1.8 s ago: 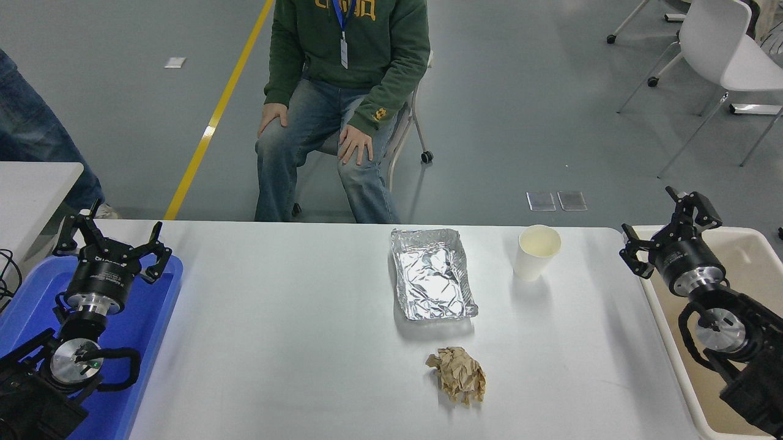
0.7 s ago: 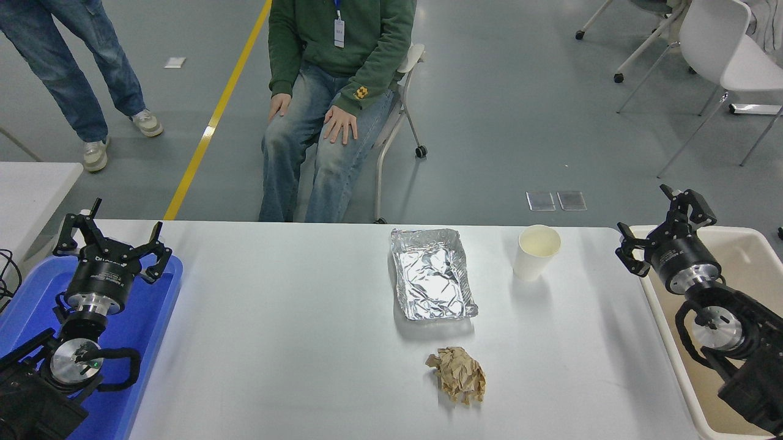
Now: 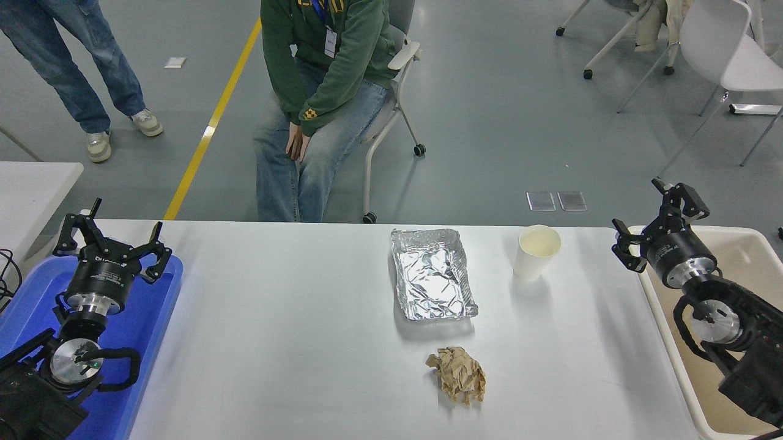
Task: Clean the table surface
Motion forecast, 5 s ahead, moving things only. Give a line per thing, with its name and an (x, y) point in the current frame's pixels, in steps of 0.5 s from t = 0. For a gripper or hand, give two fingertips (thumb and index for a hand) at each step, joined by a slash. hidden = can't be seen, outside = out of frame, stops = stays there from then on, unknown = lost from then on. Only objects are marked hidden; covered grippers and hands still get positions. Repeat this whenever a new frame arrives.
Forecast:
right gripper: (613, 220)/(653, 180) (605, 220)/(631, 176) (592, 223)/(601, 178) (562, 236)/(551, 208) (544, 241)/(532, 233) (540, 241)/(533, 235) (540, 240)/(535, 232) (538, 242)/(533, 233) (534, 248)/(529, 239) (540, 249)/(537, 240) (545, 247)/(541, 237)

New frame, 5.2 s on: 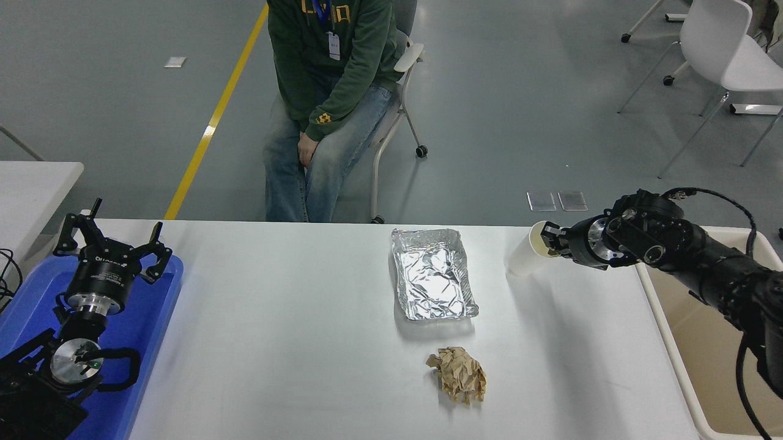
white paper cup: (531, 248) (564, 202) (604, 162) (645, 134) (655, 129) (661, 128) (697, 128) (741, 144) (761, 177) (777, 222) (776, 250)
right gripper: (546, 244)/(542, 233) (584, 205)/(584, 192) (630, 163)/(633, 153) (675, 137)/(678, 128) (687, 132)/(689, 124) (693, 132)/(695, 124) (728, 134)/(731, 125) (768, 152)/(772, 143) (778, 170)/(782, 160) outside (776, 260)/(770, 251)
left hand: (305, 154)/(302, 166) (309, 138)/(306, 151) (315, 123)/(312, 135) (318, 119)/(316, 132) stops
right hand: (298, 149)/(302, 167) (303, 132)/(303, 149) (309, 118)/(308, 134) (312, 112)/(311, 129) stops

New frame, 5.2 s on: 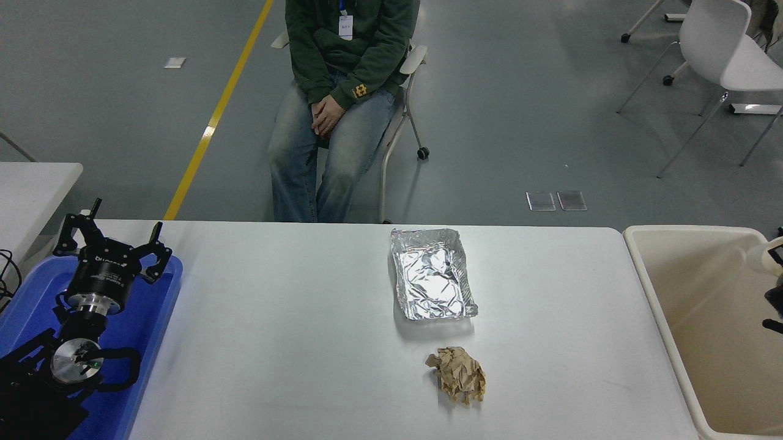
white paper cup: (771, 257) (755, 259) hidden hidden hidden hidden hidden hidden hidden hidden hidden
right gripper: (776, 260)/(770, 251) (755, 259)/(754, 249) (745, 258)/(749, 247) (737, 252)/(745, 242) (734, 243)/(741, 233) (731, 229)/(737, 217) (714, 214)/(713, 180) (669, 205)/(668, 154) (593, 200)/(612, 148) (531, 205)/(565, 159) (507, 210)/(545, 168)
left hand: (322, 119)/(319, 132) (322, 119)/(319, 132) (322, 119)/(319, 132) (322, 119)/(319, 132) (322, 119)/(319, 132) (322, 119)/(319, 132) (328, 123)/(324, 136) (360, 104)/(356, 115) (392, 37)/(399, 45) (401, 26)/(411, 33) (403, 29)/(412, 35)
right hand: (313, 112)/(312, 128) (313, 112)/(312, 128) (313, 112)/(312, 128) (313, 112)/(312, 128) (313, 112)/(312, 128) (313, 112)/(312, 128) (309, 93)/(308, 107) outside outside outside (285, 0)/(276, 4)

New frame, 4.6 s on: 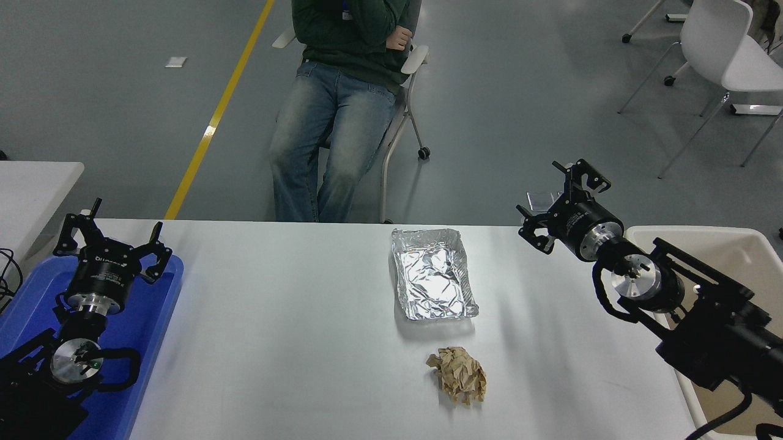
right gripper: (517, 207)/(554, 163) (505, 212)/(543, 170) (498, 219)/(537, 178) (503, 223)/(543, 185) (508, 227)/(548, 189) (511, 223)/(553, 187) (511, 219)/(553, 179) (508, 215)/(529, 171) (506, 209)/(507, 162) (501, 198)/(475, 168) (463, 225)/(453, 215)

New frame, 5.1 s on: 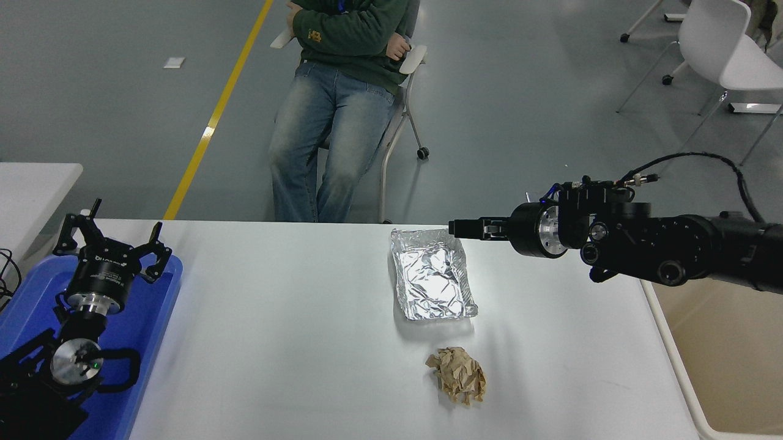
aluminum foil tray: (432, 275) (432, 275) (432, 275) (432, 275) (432, 275) (432, 275) (432, 275) (432, 275) (435, 274) (444, 260) (424, 254)
right gripper: (454, 232)/(449, 226) (443, 246)/(438, 240) (438, 263)/(433, 257) (458, 270)/(453, 263) (465, 275)/(461, 268) (452, 277)/(449, 269) (448, 286)/(444, 276) (455, 294)/(452, 284) (459, 298)/(456, 288) (457, 294)/(456, 287) (438, 288)/(437, 281)

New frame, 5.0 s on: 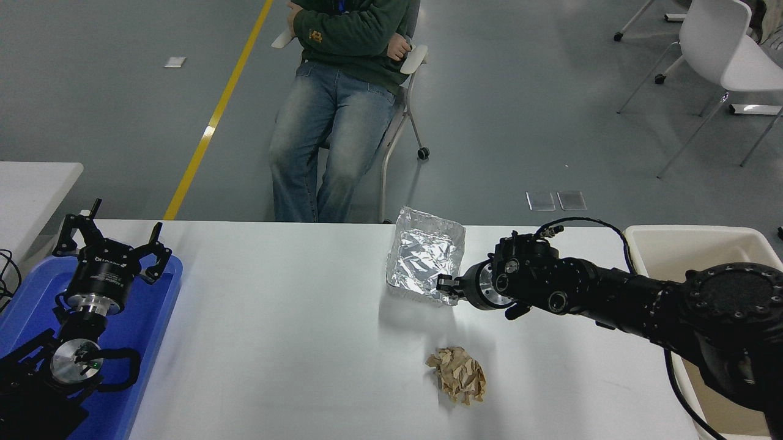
aluminum foil tray: (426, 255) (400, 233) (452, 158) (501, 95) (510, 91) (537, 85) (600, 85) (678, 97) (743, 126) (775, 156) (773, 186)
right gripper: (439, 290)/(438, 282) (416, 268)/(416, 259) (470, 203)/(471, 192) (527, 149)/(531, 141) (536, 144)/(542, 137) (560, 139)/(566, 132) (614, 140)/(620, 132) (681, 148)/(686, 139) (742, 167)/(745, 156) (767, 189)/(768, 179) (761, 218)/(764, 210)
left hand: (401, 34)/(411, 44) (403, 34)/(412, 44) (404, 37)/(413, 46) (401, 34)/(411, 44) (401, 34)/(411, 44) (401, 33)/(411, 42) (401, 28)/(411, 35) (400, 23)/(411, 28) (400, 24)/(410, 29) (400, 26)/(411, 32) (402, 29)/(416, 34)

